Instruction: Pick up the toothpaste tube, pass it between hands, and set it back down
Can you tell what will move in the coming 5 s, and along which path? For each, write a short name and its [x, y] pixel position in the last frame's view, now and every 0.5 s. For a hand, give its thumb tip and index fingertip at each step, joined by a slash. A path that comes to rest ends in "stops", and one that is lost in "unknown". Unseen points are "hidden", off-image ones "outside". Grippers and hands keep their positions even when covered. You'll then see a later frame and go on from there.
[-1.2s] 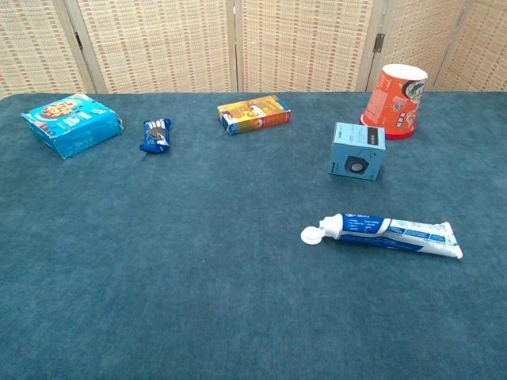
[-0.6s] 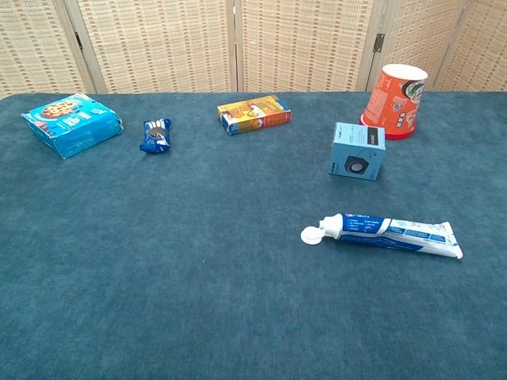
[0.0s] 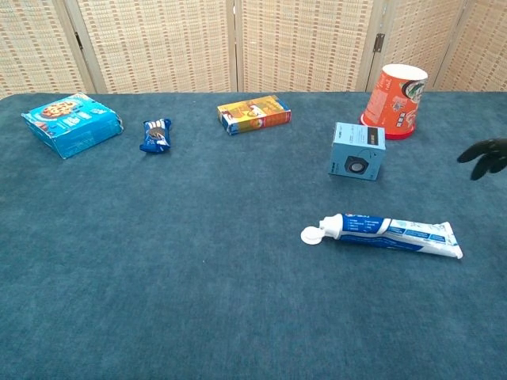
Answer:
blue and white toothpaste tube: [389, 234] [389, 234] [389, 234] [364, 215] [314, 177] [243, 155] [218, 159] [205, 167] [203, 170] [186, 156] [153, 151]
left hand: outside outside outside outside [0, 150]/[6, 43] [64, 139]/[101, 16] [116, 140]/[151, 12] [142, 125]/[167, 0] [149, 90]/[165, 0] [157, 1]/[183, 0] [165, 5]/[204, 7]
right hand: [505, 224]/[458, 160] [412, 245]/[374, 190] [387, 247]/[367, 215] [364, 226]/[347, 195] [318, 188]/[306, 154] [247, 168]/[242, 130] [220, 173]/[218, 135] [208, 184]/[206, 142] [206, 188]/[203, 146] [188, 173]/[187, 133] [153, 166]/[156, 127]

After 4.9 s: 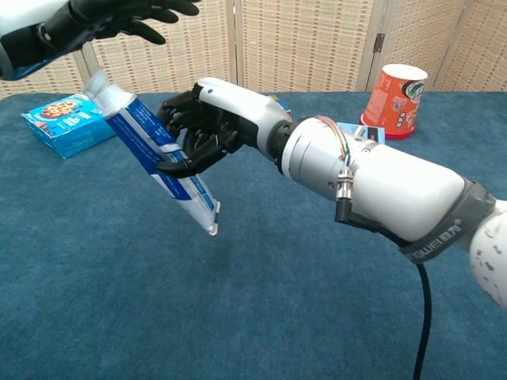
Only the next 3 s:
blue and white toothpaste tube: [156, 151] [141, 151] [145, 158] [163, 174] [246, 205] [247, 223] [247, 224]
left hand: [162, 0]/[201, 0] [174, 23]/[213, 33] [184, 54]/[220, 58] [168, 45]/[202, 51] [109, 36]/[143, 43] [68, 104]/[78, 45] outside
right hand: [156, 166]/[158, 127] [141, 167]/[145, 127] [144, 171]/[147, 131] [164, 188]/[163, 147] [250, 213]/[233, 184] [309, 180]/[265, 111] [499, 115]/[455, 50]

